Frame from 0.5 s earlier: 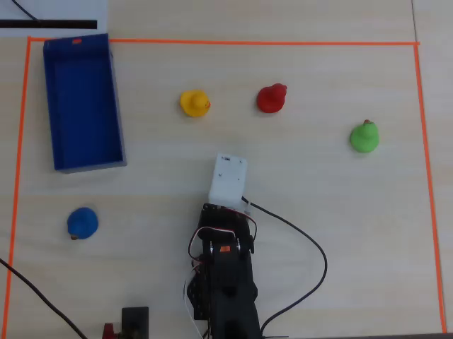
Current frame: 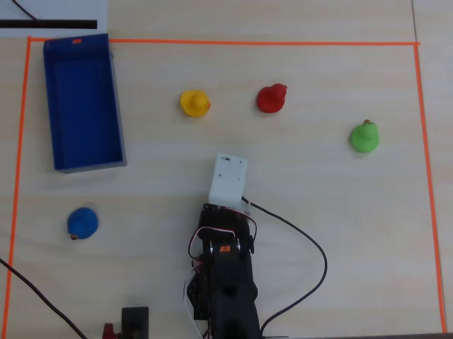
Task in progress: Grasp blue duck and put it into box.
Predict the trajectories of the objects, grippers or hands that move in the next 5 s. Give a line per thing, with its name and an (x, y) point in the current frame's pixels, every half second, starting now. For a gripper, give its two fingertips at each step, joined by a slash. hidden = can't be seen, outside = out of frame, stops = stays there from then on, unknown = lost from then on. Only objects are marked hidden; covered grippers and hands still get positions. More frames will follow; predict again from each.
gripper: (220, 209)/(220, 209) (220, 209)/(220, 209) (220, 209)/(220, 209) (220, 209)/(220, 209) (220, 209)/(218, 209) (169, 197)/(136, 194) (99, 231)/(65, 238) (86, 228)/(53, 235) (86, 229)/(56, 234) (93, 221)/(87, 221) (94, 136)/(89, 134)

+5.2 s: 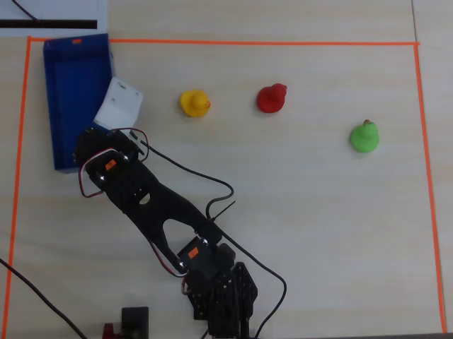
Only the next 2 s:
gripper: (95, 141)/(91, 139) (98, 146)/(72, 136) (154, 128)/(154, 128) (225, 164)/(225, 164) (224, 209)/(224, 209)

